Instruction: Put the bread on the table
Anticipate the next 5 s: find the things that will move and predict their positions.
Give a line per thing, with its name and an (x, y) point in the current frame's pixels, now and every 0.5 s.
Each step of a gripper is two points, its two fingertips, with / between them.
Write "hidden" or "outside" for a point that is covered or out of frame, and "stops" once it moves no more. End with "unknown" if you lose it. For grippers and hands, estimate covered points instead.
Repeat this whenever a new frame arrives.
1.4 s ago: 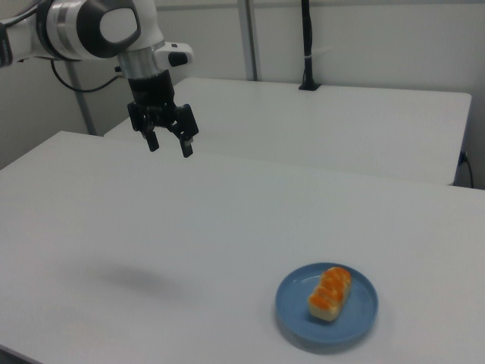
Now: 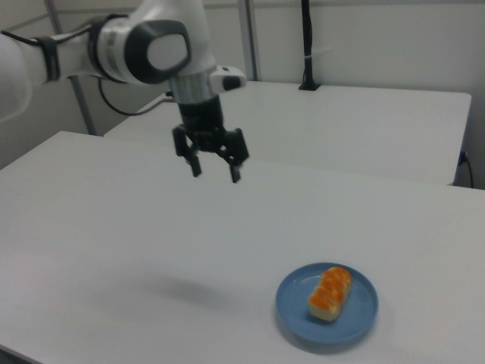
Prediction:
golden bread loaf: (330, 293) (330, 293) (329, 294) (328, 294) (327, 294) (323, 290) (303, 267) (265, 224) (223, 223) (199, 223) (199, 223)
gripper: (234, 180)/(198, 175) (312, 240)/(273, 233) (343, 279)/(304, 270) (343, 289)/(307, 280) (349, 291)/(310, 280) (345, 305)/(308, 291) (332, 299)/(313, 291) (274, 237)/(256, 233) (208, 220)/(192, 217) (209, 221)/(182, 216) (184, 164)/(154, 159)

